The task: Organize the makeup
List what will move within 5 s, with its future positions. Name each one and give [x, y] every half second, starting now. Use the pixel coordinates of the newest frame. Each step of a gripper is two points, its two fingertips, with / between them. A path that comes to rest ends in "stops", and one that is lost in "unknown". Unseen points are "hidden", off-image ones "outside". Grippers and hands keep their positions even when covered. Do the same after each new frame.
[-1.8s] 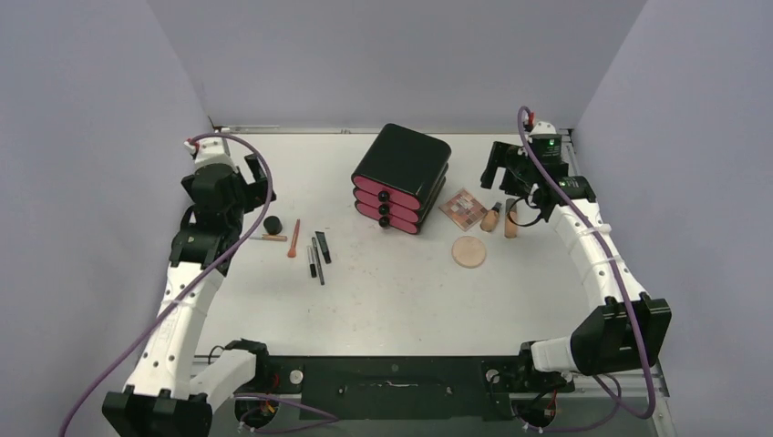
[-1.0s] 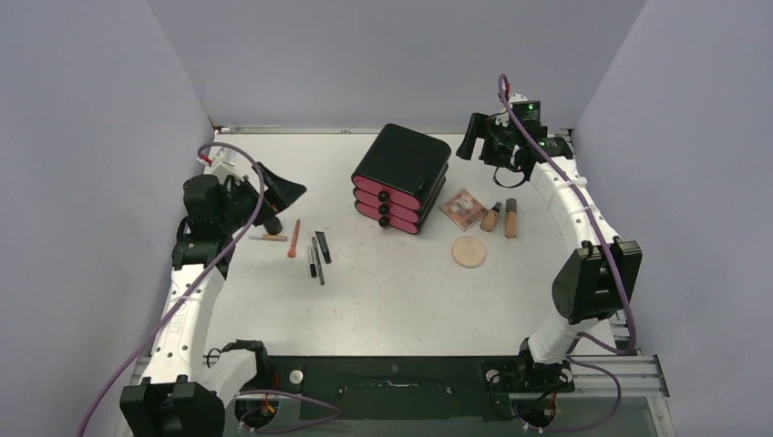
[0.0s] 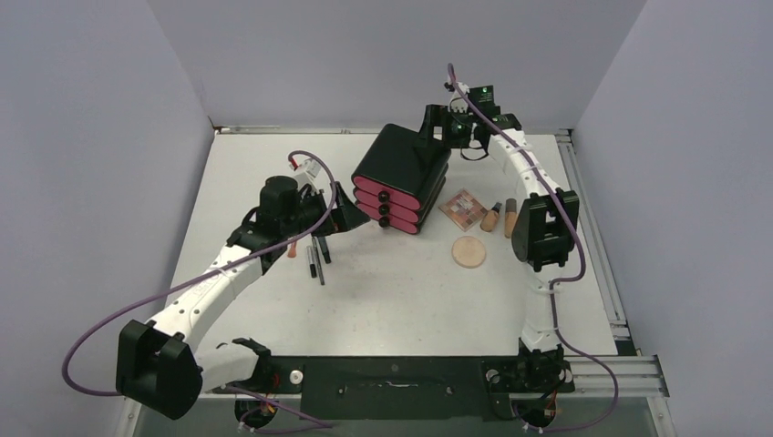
robot's left gripper: [343, 222]/[369, 217] [358, 198]/[383, 196] [377, 205]/[388, 206] [384, 215]/[392, 216] [379, 221]/[388, 222] [374, 232]/[382, 232] [369, 227]/[385, 229] [349, 220]/[375, 223] [268, 247]/[296, 231] [232, 251]/[247, 227] [247, 243]/[254, 231]
robot's right gripper: [413, 147]/[438, 147] [411, 158]/[437, 155] [408, 162]/[433, 158] [411, 160]/[439, 156] [421, 154]/[454, 151] [400, 180]/[429, 175] stops

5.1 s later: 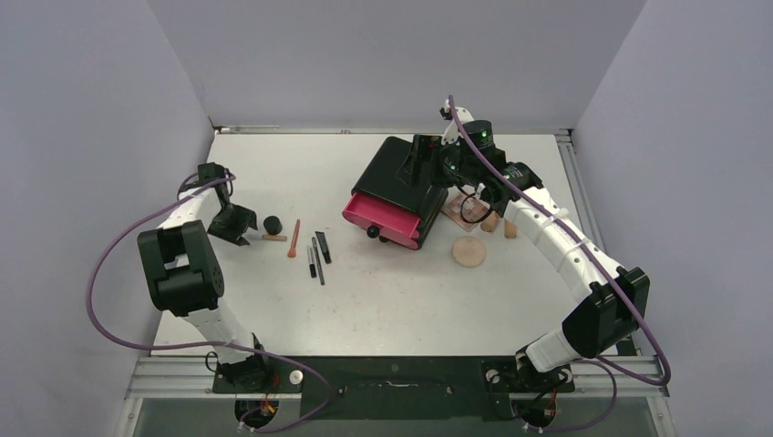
slim beige concealer tube: [268, 238] [268, 238] [268, 240] [266, 265] [266, 278] [267, 268] [274, 253] [306, 230] [314, 223] stops
robot's left gripper: [247, 243]/[254, 231] [247, 244]/[254, 232] [248, 246]/[252, 239] [247, 263]/[250, 259] [242, 270]/[245, 265] [246, 261]/[248, 257] [254, 247]/[256, 243] [286, 220]/[287, 216] [298, 213]/[299, 210] stops
robot's right gripper: [397, 175]/[430, 174] [397, 175]/[430, 174] [397, 175]/[430, 174] [397, 179]/[430, 178] [383, 189]/[415, 185] [364, 202]/[393, 192] [351, 214]/[378, 201] [331, 227]/[354, 210] [329, 237]/[343, 226] [330, 232]/[337, 226] [329, 231]/[335, 226]

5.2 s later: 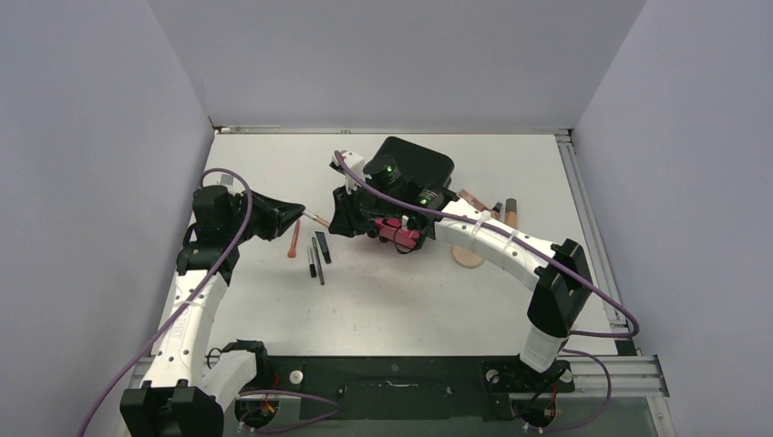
slim beige concealer tube: [318, 218] [331, 213] [362, 205] [384, 200] [380, 206] [379, 211] [382, 210] hidden hidden hidden hidden
robot's left gripper: [302, 210]/[302, 206] [300, 217]/[308, 197] [290, 228]/[308, 206] [291, 234]/[311, 212] [288, 237]/[310, 217] [284, 239]/[309, 221] [277, 242]/[306, 227] [276, 244]/[306, 230] [271, 251]/[302, 236] [270, 254]/[302, 242] [273, 247]/[294, 242]
robot's right gripper: [331, 229]/[334, 226] [335, 227]/[338, 224] [395, 196]/[399, 193] [400, 212]/[403, 208] [391, 216]/[394, 212] [390, 219]/[394, 215] [390, 220]/[394, 216] [389, 220]/[393, 214] [380, 213]/[387, 205] [373, 192]/[403, 174] [381, 176]/[413, 165]

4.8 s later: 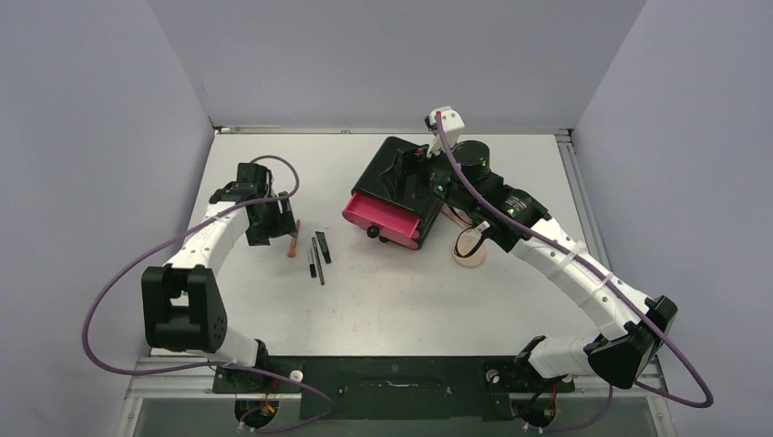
orange makeup brush: [295, 239] [295, 239] [295, 239] [294, 240] [294, 242] [294, 240] [291, 229] [291, 228] [290, 227] [293, 225] [316, 220]
robot's left gripper: [270, 242]/[294, 235] [281, 251]/[298, 248] [284, 249]/[294, 247] [290, 251]/[294, 250] [289, 252]/[291, 252] [289, 256]/[291, 255] [286, 246]/[288, 246] [285, 246]/[287, 245] [284, 245]/[286, 245] [287, 243]/[289, 242] [326, 235]/[327, 235]
robot's right gripper: [380, 176]/[412, 166] [381, 176]/[413, 166] [381, 178]/[414, 167] [382, 180]/[414, 170] [381, 180]/[413, 170] [378, 180]/[409, 172] [372, 183]/[402, 181] [380, 200]/[408, 202] [361, 215]/[390, 216] [362, 208]/[391, 206] [353, 212]/[376, 208]

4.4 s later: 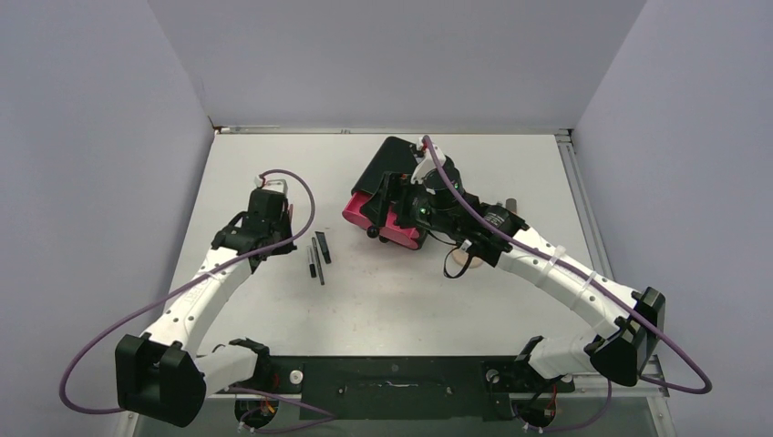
orange makeup brush: [290, 226] [313, 220] [337, 215] [347, 212] [347, 212] [347, 212] [354, 210] [378, 195] [389, 201] [391, 210] [390, 211]
robot's left gripper: [285, 243]/[288, 243] [324, 235]/[326, 235] [344, 233]/[345, 232] [352, 230]/[353, 229] [353, 230]/[353, 230] [350, 234]/[354, 231] [336, 244]/[351, 235] [297, 251]/[322, 237] [276, 258]/[307, 246] stops
robot's right gripper: [362, 209]/[391, 207] [353, 211]/[377, 207] [349, 215]/[363, 212] [348, 214]/[355, 212] [346, 214]/[349, 213] [344, 214]/[347, 214] [351, 212]/[354, 212] [376, 189]/[380, 187] [388, 202]/[392, 199] [384, 208]/[387, 204] [385, 207]/[388, 204]

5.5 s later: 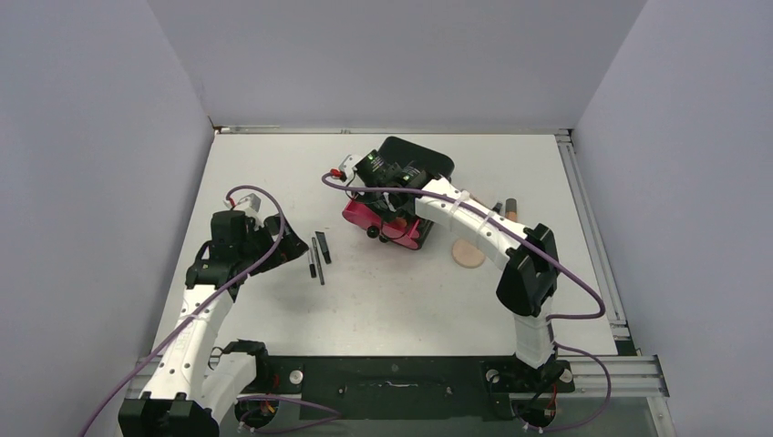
robot's left gripper: [276, 258]/[307, 246] [279, 261]/[309, 248] [282, 263]/[312, 250] [285, 270]/[314, 257] [278, 268]/[307, 253] [288, 277]/[316, 262] [287, 260]/[308, 252] [289, 262]/[309, 256] stops
robot's right gripper: [385, 214]/[388, 210] [385, 214]/[388, 209] [378, 212]/[382, 207] [377, 185]/[398, 173] [408, 167]/[446, 169] [433, 157]/[469, 164] [436, 158]/[472, 169] [430, 164]/[464, 174] [423, 164]/[457, 174] stops

